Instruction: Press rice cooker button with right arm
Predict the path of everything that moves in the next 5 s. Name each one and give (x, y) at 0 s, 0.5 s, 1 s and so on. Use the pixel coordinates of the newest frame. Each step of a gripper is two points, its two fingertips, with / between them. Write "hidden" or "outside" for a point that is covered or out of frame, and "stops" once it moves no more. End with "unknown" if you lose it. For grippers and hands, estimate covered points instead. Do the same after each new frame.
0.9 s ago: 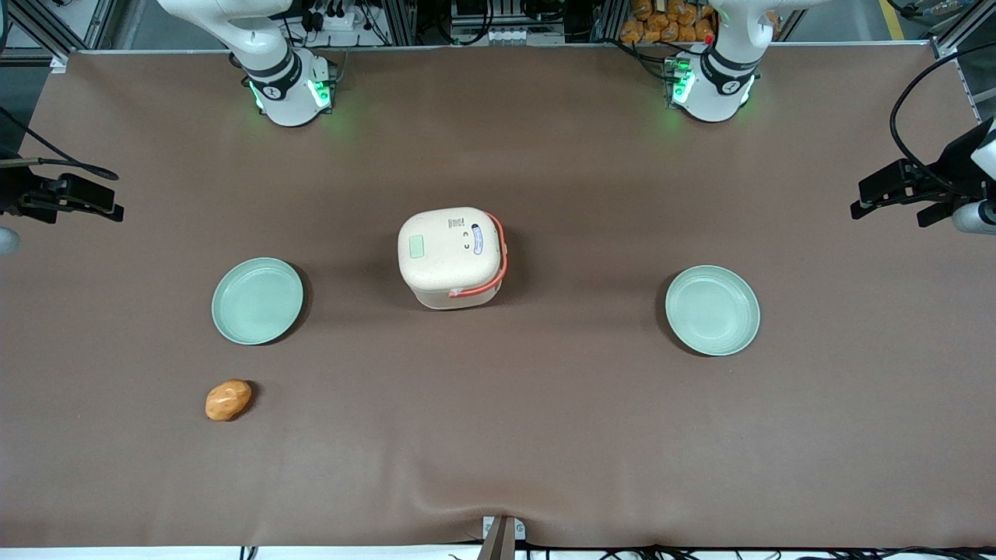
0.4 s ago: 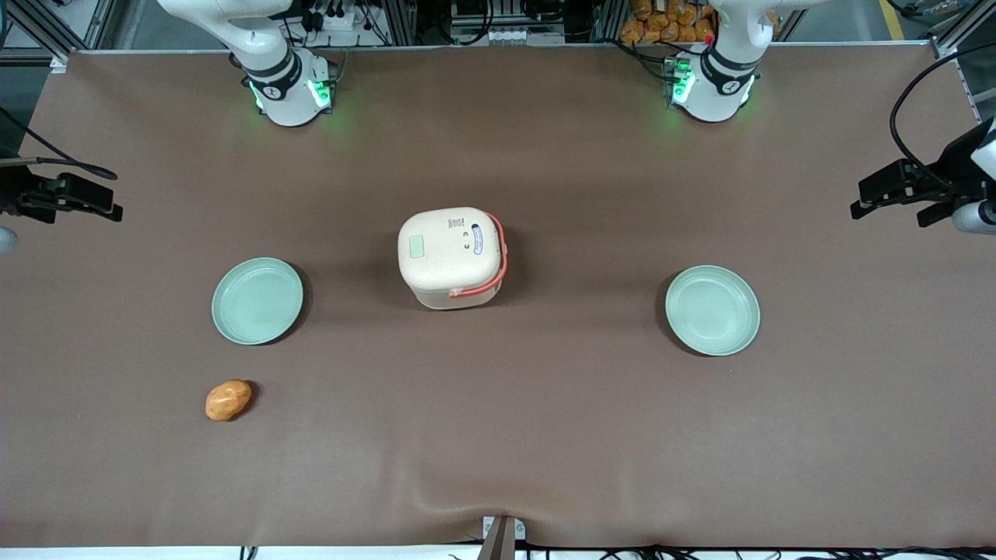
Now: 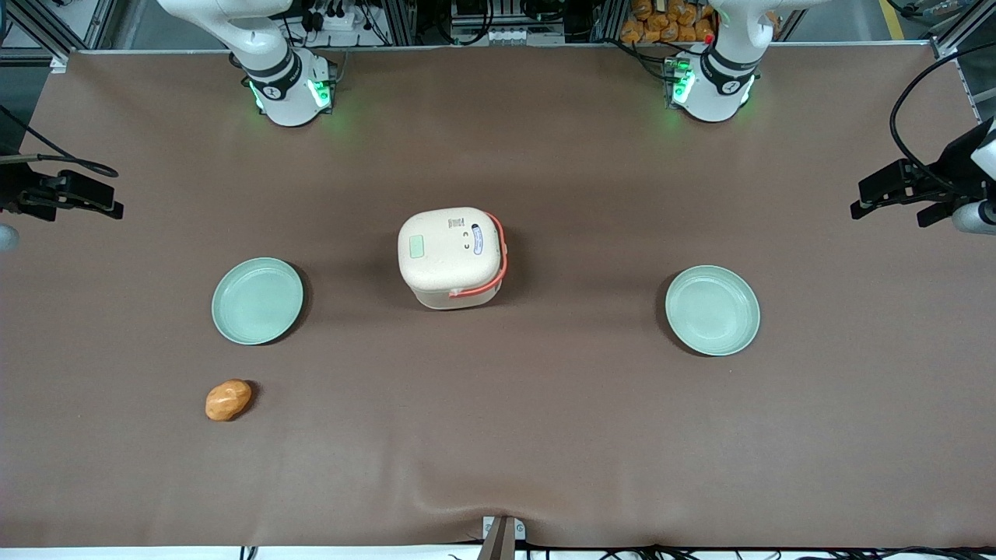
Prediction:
gripper: (57, 214)/(120, 212) (55, 214)/(118, 212) (58, 214)/(121, 211) (160, 211)/(206, 203) (309, 191)/(319, 190) (370, 227)/(371, 226) (396, 245)/(396, 245) (410, 249)/(411, 249) stops

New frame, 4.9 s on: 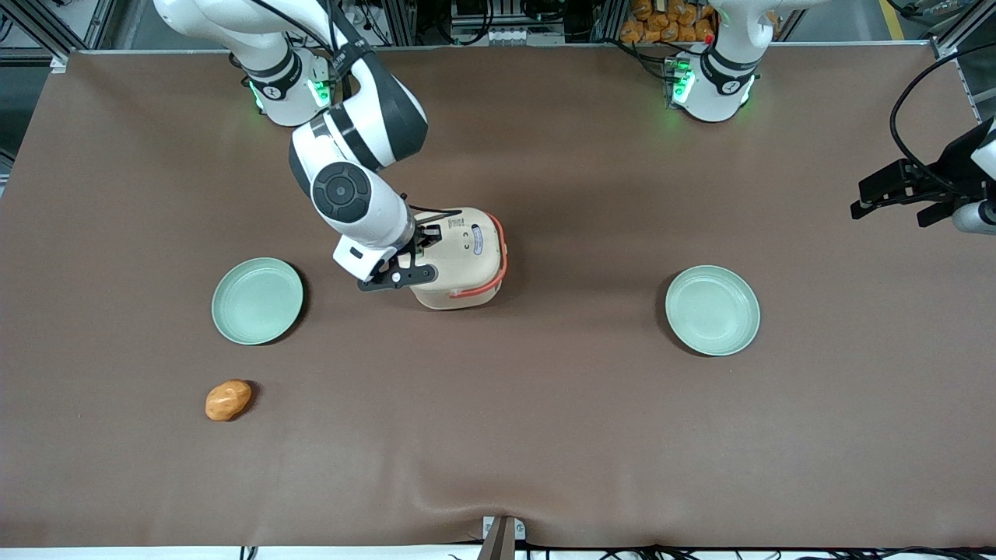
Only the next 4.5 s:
gripper: (417, 248)/(417, 248) (418, 249)/(418, 249) (418, 249)/(418, 249) (398, 231)/(418, 227) (324, 205)/(380, 193) (200, 210)/(259, 205) (105, 211)/(167, 207) (68, 203)/(133, 200) (53, 196)/(118, 194) (46, 187)/(111, 185)

